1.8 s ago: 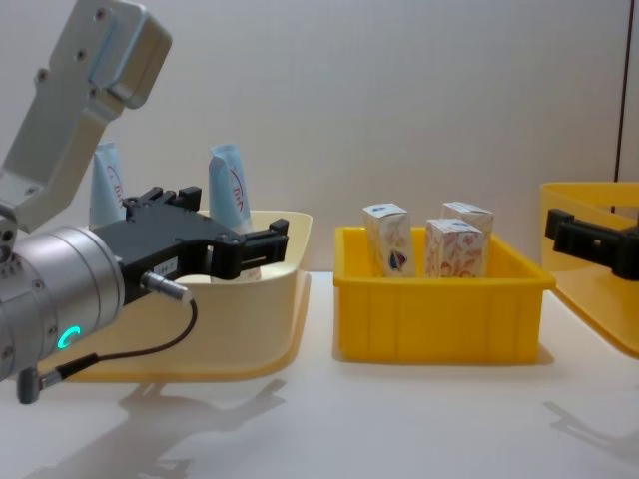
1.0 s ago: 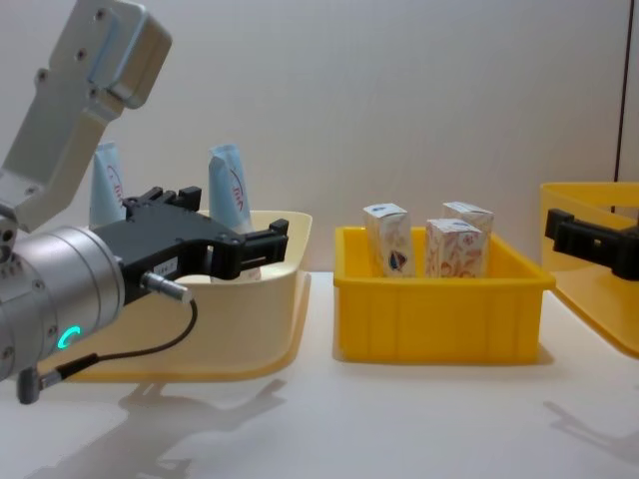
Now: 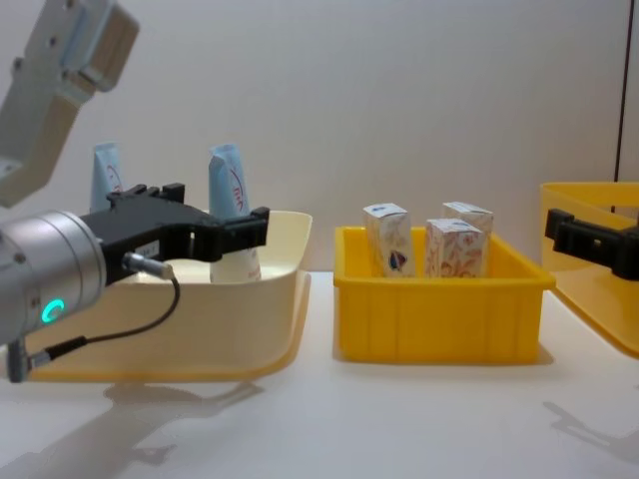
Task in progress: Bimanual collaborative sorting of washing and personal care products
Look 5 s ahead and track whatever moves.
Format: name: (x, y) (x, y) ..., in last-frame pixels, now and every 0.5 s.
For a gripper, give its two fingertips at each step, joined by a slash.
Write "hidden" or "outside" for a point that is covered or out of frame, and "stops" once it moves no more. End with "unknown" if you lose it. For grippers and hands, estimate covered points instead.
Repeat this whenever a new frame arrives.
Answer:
blue and white cleanser tube: (233, 236) (233, 236) (233, 236) (229, 235) (228, 228) (239, 198) (278, 138) (341, 92) (368, 87) (364, 102) (351, 113)
left gripper: (262, 226)/(176, 199) (261, 221)/(181, 203) (261, 216)/(187, 208) (253, 212)/(207, 209) (248, 203)/(223, 202) (259, 166)/(234, 167) (296, 96)/(271, 102) (354, 39)/(331, 49) (381, 32)/(358, 43) (382, 55)/(358, 64) (372, 68)/(348, 75)
right gripper: (553, 226)/(637, 214) (553, 226)/(637, 214) (553, 226)/(637, 214) (553, 226)/(637, 214) (553, 226)/(637, 214) (553, 226)/(637, 214) (553, 226)/(637, 214) (553, 226)/(637, 214) (553, 226)/(637, 214) (553, 226)/(637, 214) (517, 211)/(610, 198)

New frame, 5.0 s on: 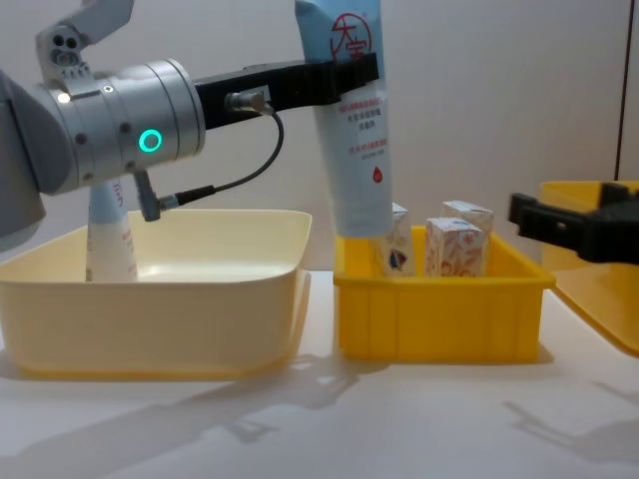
blue and white cleanser tube: (351, 113) (347, 116) (346, 117) (346, 117) (346, 117) (343, 118) (372, 116) (471, 99) (584, 80) hidden hidden
left gripper: (372, 68)/(348, 75) (368, 71)/(344, 77) (367, 71)/(343, 78) (367, 71)/(343, 78) (367, 71)/(343, 78) (374, 70)/(339, 77) (389, 70)/(325, 74) (393, 70)/(322, 73) stops
right gripper: (517, 211)/(610, 198) (431, 180)/(518, 163) (376, 184)/(462, 160) (330, 189)/(415, 162) (309, 192)/(390, 167) (305, 193)/(361, 177) (334, 187)/(384, 175) (429, 166)/(479, 158) (538, 142)/(588, 139) outside outside

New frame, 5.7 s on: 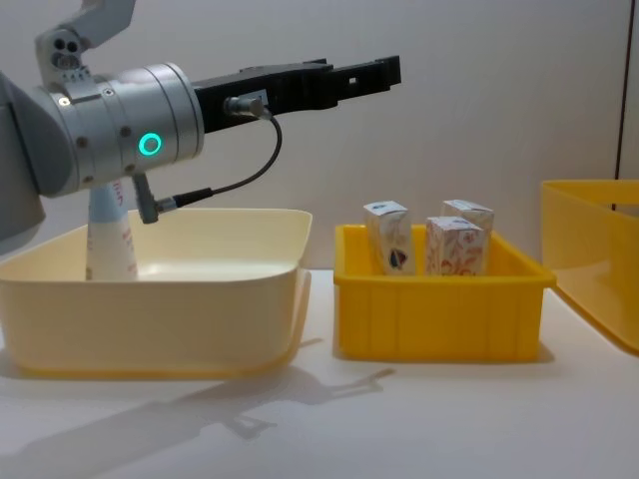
left gripper: (394, 70)/(321, 73) (394, 70)/(321, 73) (394, 70)/(321, 73) (394, 70)/(321, 73) (394, 70)/(321, 73) (391, 76)/(317, 78) (377, 105)/(300, 101) (335, 178)/(253, 158) (296, 225)/(209, 193) (281, 239)/(192, 203) (281, 239)/(192, 203)
right gripper: outside outside outside outside outside outside outside (629, 117)/(637, 119) (594, 170)/(637, 164) (554, 223)/(637, 211) (552, 226)/(637, 214)

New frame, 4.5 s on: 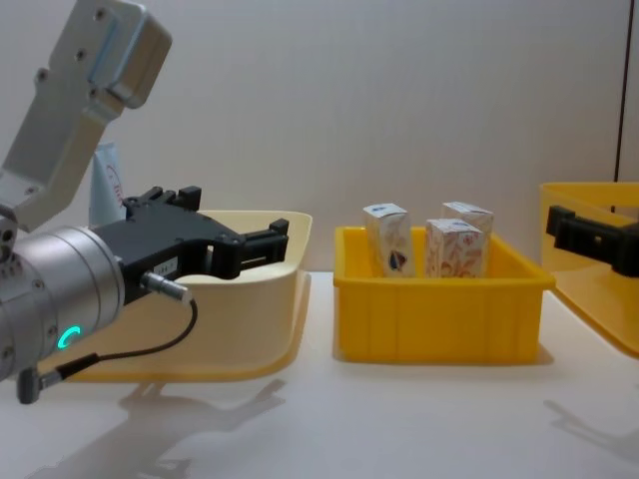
pink floral soap box: (452, 276) (452, 276) (452, 276) (452, 276) (452, 276) (452, 276) (451, 276) (452, 262) (464, 215) (501, 114) (612, 34)
right gripper: (554, 223)/(637, 211) (552, 226)/(637, 214) (539, 219)/(632, 209) (496, 225)/(585, 216) (453, 231)/(537, 223) (433, 237)/(506, 230) (433, 240)/(486, 235) (439, 227)/(479, 223) (452, 180)/(493, 176) (494, 79)/(534, 74) (612, 0)/(637, 0)

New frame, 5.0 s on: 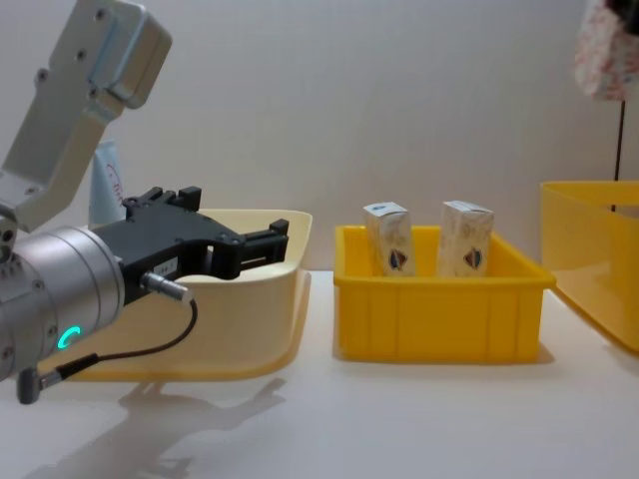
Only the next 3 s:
right gripper: (612, 0)/(637, 0) outside outside outside outside outside (629, 115)/(637, 116)

